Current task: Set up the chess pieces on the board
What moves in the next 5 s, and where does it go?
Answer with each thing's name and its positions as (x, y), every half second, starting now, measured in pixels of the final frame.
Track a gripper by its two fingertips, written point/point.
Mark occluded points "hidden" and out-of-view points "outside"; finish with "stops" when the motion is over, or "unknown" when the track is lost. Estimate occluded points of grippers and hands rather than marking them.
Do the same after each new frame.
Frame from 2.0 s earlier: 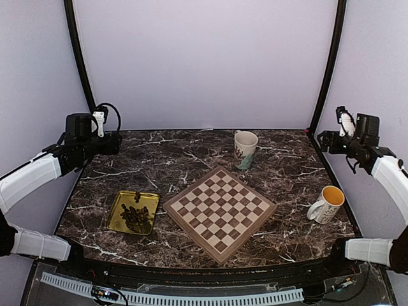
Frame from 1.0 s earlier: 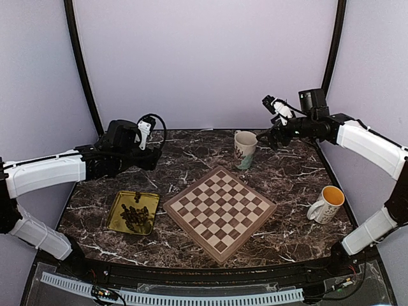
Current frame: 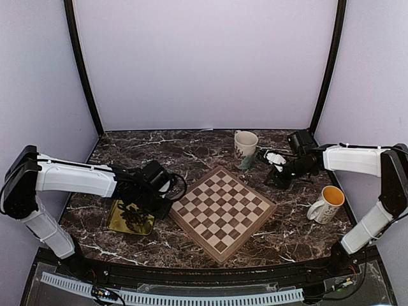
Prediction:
wooden chessboard: (220, 212) (225, 211) (229, 208) stops
dark chess pawn: hidden hidden (137, 196) (137, 196) (137, 196) (137, 197) (137, 198) (137, 199) (137, 200) (140, 197) (154, 192)
robot's left gripper: (167, 212)/(167, 212) (172, 212)/(172, 213) (182, 201)/(183, 201) (165, 166)/(170, 168) (132, 171)/(144, 173) (123, 195)/(134, 197) (128, 192)/(139, 193) (132, 193)/(140, 194) (133, 197)/(139, 198) (135, 197)/(138, 198) (152, 191)/(155, 191)
robot's right gripper: (265, 184)/(268, 178) (265, 197)/(267, 194) (270, 209)/(271, 206) (277, 181)/(279, 176) (278, 176)/(281, 170) (277, 178)/(281, 171) (279, 178)/(282, 170) (279, 178)/(283, 171) (279, 178)/(283, 171) (279, 178)/(283, 171) (277, 180)/(279, 172)

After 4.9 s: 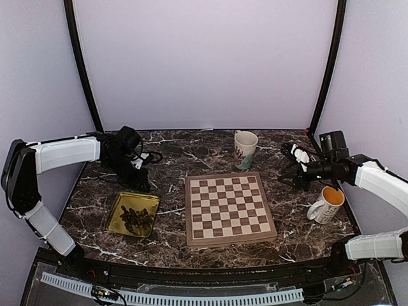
dark chess pawn: (148, 191) (178, 198) (194, 201) hidden hidden hidden hidden (221, 191) (227, 188) (228, 189) (230, 189)
robot's left gripper: (146, 191)/(149, 191) (182, 202)/(183, 201) (191, 204)/(192, 203) (192, 204)/(193, 203) (192, 206)/(193, 205) (193, 206)/(194, 205) (191, 205)/(195, 203) (191, 179)/(196, 187) (218, 180)/(223, 192) (227, 184)/(229, 191) (230, 187)/(231, 190)
robot's right gripper: (279, 179)/(282, 171) (248, 181)/(247, 170) (214, 204)/(209, 189) (204, 211)/(199, 198) (199, 210)/(195, 197) (196, 207)/(194, 199) (198, 205)/(197, 201) (221, 194)/(221, 190) (229, 194)/(228, 192) stops

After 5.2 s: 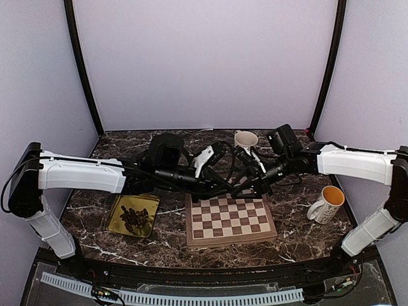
dark chess pawn: (231, 189) (210, 200) (200, 214) (199, 217) (198, 220) (198, 223) stops
robot's left gripper: (229, 186)/(230, 190) (209, 192)/(211, 195) (200, 210)/(202, 214) (199, 219)/(201, 222) (199, 221)/(201, 226) (197, 220)/(201, 228) (195, 205)/(202, 218) (133, 159)/(158, 169) (128, 186)/(139, 188) (142, 207)/(149, 210) (143, 209)/(150, 213)
robot's right gripper: (233, 196)/(230, 189) (260, 179)/(260, 168) (265, 178)/(267, 167) (266, 178)/(267, 167) (266, 178)/(268, 167) (266, 179)/(268, 168) stops

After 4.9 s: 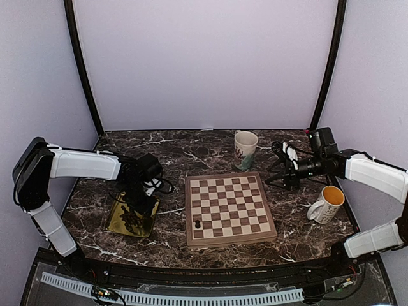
dark chess pawn: (145, 212) (147, 212) (148, 212) (148, 212) (153, 203) hidden hidden hidden (207, 223) stops
dark chess pawn: (142, 214) hidden hidden hidden (147, 200) stops
robot's left gripper: (143, 211)/(150, 215) (145, 204)/(152, 208) (146, 207)/(152, 210) (147, 212)/(150, 213) (163, 198)/(166, 200) (202, 202)/(203, 205) (210, 214)/(211, 217) (206, 220)/(207, 223) (206, 222)/(207, 225) stops

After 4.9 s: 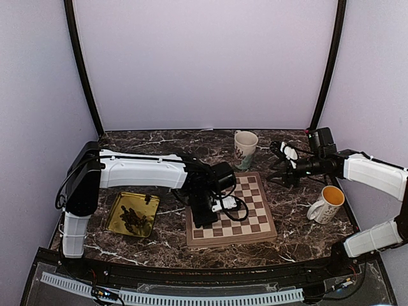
dark chess pawn: (147, 200) (147, 200) (147, 200) (147, 201) (147, 201) (148, 203) (149, 202) (158, 200) (195, 195) (212, 190) (213, 202)
robot's left gripper: (207, 223)/(208, 226) (207, 222)/(209, 230) (206, 203)/(211, 215) (144, 184)/(159, 191) (139, 195)/(148, 197) (142, 200)/(150, 201) (145, 198)/(148, 199) (156, 200)/(159, 201) (194, 193)/(197, 192) (210, 189)/(212, 188) (215, 194)/(217, 195)
robot's right gripper: (267, 179)/(270, 168) (267, 179)/(270, 168) (267, 179)/(270, 169) (267, 180)/(270, 169) (267, 182)/(269, 171) (267, 182)/(269, 172) (267, 183)/(269, 172) (266, 183)/(268, 173) (242, 172)/(241, 158) (229, 190)/(226, 174) (249, 198)/(248, 184)

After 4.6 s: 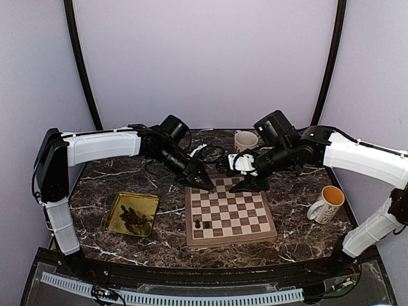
dark chess pawn: (212, 189) (213, 207) (215, 221) (216, 222) stops
robot's left gripper: (210, 189)/(212, 188) (219, 200)/(221, 202) (213, 217)/(215, 220) (218, 216)/(220, 219) (218, 220)/(219, 224) (216, 220)/(219, 226) (220, 216)/(223, 224) (210, 178)/(219, 188) (156, 157)/(182, 168) (120, 168)/(140, 172) (114, 184)/(130, 183)
robot's right gripper: (230, 192)/(227, 177) (259, 193)/(259, 180) (269, 187)/(272, 175) (269, 186)/(273, 175) (269, 187)/(272, 176) (269, 187)/(272, 176) (269, 187)/(272, 176) (269, 188)/(272, 176) (269, 188)/(272, 176) (264, 187)/(266, 175) (204, 199)/(204, 186)

